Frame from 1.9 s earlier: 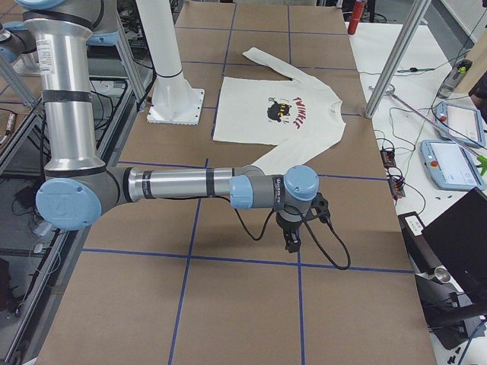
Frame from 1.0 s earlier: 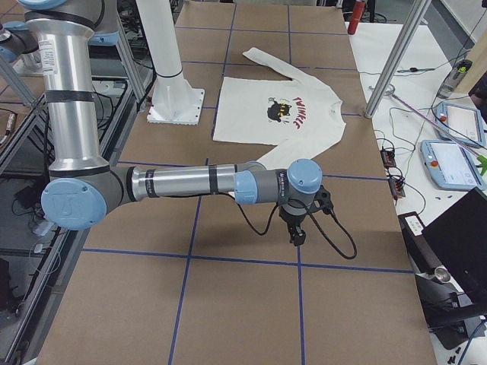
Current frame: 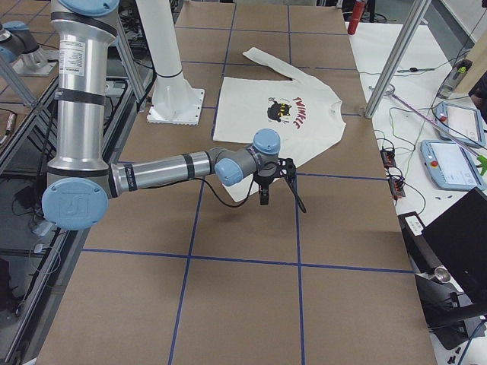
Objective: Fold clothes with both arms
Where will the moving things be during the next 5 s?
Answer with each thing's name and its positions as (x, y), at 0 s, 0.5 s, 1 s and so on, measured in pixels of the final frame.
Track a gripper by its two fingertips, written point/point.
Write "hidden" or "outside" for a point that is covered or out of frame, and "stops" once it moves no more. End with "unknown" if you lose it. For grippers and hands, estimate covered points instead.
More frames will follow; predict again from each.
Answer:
robot's right gripper: (261, 182)/(262, 202) (255, 178)/(252, 196) (245, 183)/(241, 200) (240, 190)/(236, 206) (237, 196)/(235, 205) (237, 198)/(234, 206) (236, 200)/(236, 201) (238, 181)/(238, 181) (265, 137)/(265, 137) (287, 98)/(287, 98) (294, 75)/(294, 76)

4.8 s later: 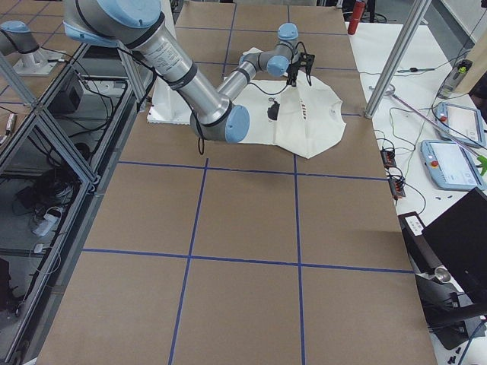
robot's left gripper: outside/(287, 0) outside/(287, 0) outside/(287, 1) (291, 13)/(286, 15) (290, 31)/(288, 33) (290, 40)/(289, 45) (276, 36)/(276, 41) (266, 36)/(266, 41) (258, 45)/(259, 50) (255, 48)/(255, 52) (255, 48)/(255, 52)
robot's right gripper: (294, 85)/(294, 85) (288, 67)/(288, 67) (279, 65)/(279, 67) (285, 56)/(283, 66) (301, 66)/(296, 82) (311, 98)/(306, 115) (311, 112)/(306, 131) (308, 115)/(303, 133) (306, 116)/(301, 134) (303, 118)/(299, 135) (301, 117)/(297, 134)

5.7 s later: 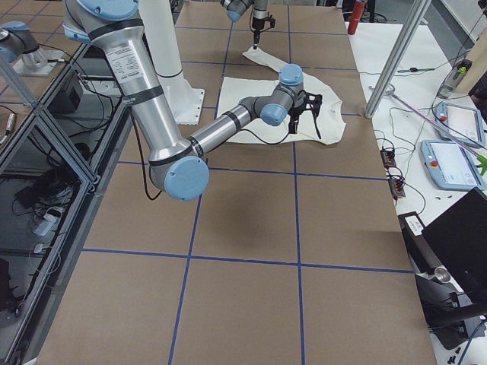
robot's left gripper: (254, 50)/(254, 51) (256, 51)/(256, 51) (285, 67)/(285, 67) (297, 100)/(297, 100) (289, 118)/(290, 118) (288, 83)/(291, 82) (283, 65)/(284, 64) (279, 61)/(281, 61) (278, 60)/(280, 60) (277, 59)/(278, 58) (275, 57)/(276, 57)
robot's right gripper: (299, 115)/(295, 133) (298, 115)/(294, 133) (296, 125)/(292, 144) (299, 128)/(295, 148) (301, 129)/(297, 149) (289, 121)/(282, 140) (247, 118)/(239, 133) (218, 131)/(209, 143) (217, 135)/(210, 143) (219, 135)/(213, 143) (217, 136)/(215, 139)

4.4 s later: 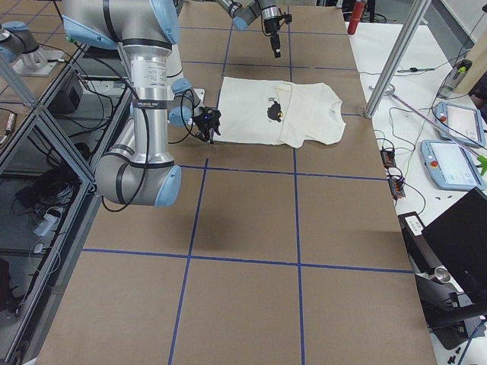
robot's left gripper: (277, 59)/(279, 58) (275, 57)/(277, 57) (271, 60)/(273, 60) (242, 70)/(245, 73) (227, 72)/(229, 77) (224, 75)/(226, 80) (224, 78)/(225, 81) (225, 79)/(225, 80) (223, 74)/(223, 74) (215, 65)/(215, 65) (241, 64)/(241, 64)
robot's right gripper: (219, 136)/(213, 144) (219, 133)/(213, 140) (217, 134)/(217, 135) (217, 130)/(217, 130) (217, 130)/(216, 130) (217, 130)/(216, 130) (217, 130)/(216, 131) (217, 130)/(216, 131) (215, 128)/(215, 128) (206, 120)/(206, 120) (231, 112)/(231, 113)

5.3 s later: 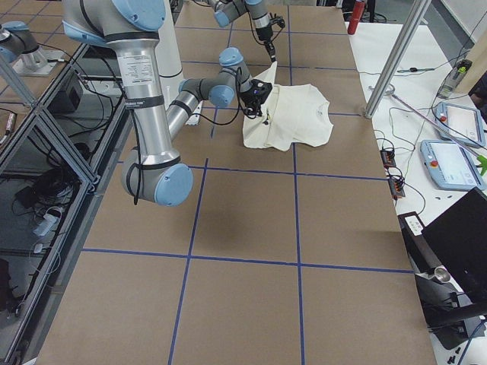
cream long-sleeved printed shirt: (285, 114) (292, 113) (295, 114) stops
robot's left gripper: (273, 62)/(273, 62) (304, 67)/(304, 68) (311, 74)/(311, 74) (310, 76)/(310, 76) (310, 76)/(310, 76) (306, 75)/(307, 77) stops
robot's right gripper: (260, 116)/(259, 116) (292, 130)/(292, 130) (303, 137)/(303, 137) (312, 141)/(312, 141) (318, 143)/(317, 144) (321, 142)/(320, 145) (308, 129)/(303, 144) (281, 132)/(272, 147) (273, 133)/(265, 145) (272, 138)/(264, 149) (270, 142)/(265, 149)

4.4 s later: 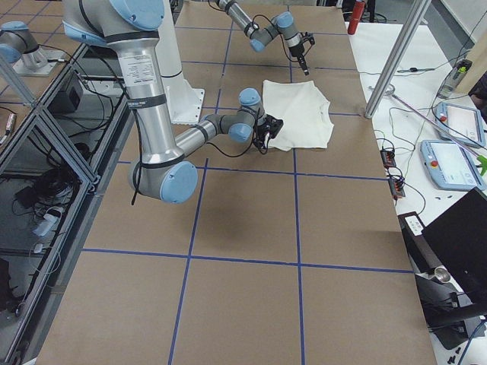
cream long-sleeved printed shirt: (297, 116) (297, 116) (296, 116) (285, 119) (272, 122) (260, 125) (250, 127) (250, 127) (250, 127) (257, 123) (269, 116)
robot's left gripper: (306, 72)/(307, 75) (306, 72)/(307, 75) (306, 72)/(307, 75) (306, 71)/(308, 74) (303, 69)/(304, 71) (292, 69)/(294, 70) (265, 82)/(269, 83) (254, 91)/(258, 93) (255, 92)/(257, 93) (262, 89)/(262, 89) (292, 82)/(292, 82)
robot's right gripper: (272, 137)/(264, 148) (271, 140)/(264, 150) (268, 145)/(267, 145) (248, 132)/(248, 132) (206, 121)/(206, 122) (206, 121)/(200, 131) (231, 117)/(221, 133) (241, 126)/(231, 142) (242, 125)/(232, 141) (243, 130)/(232, 145) (245, 126)/(235, 141)

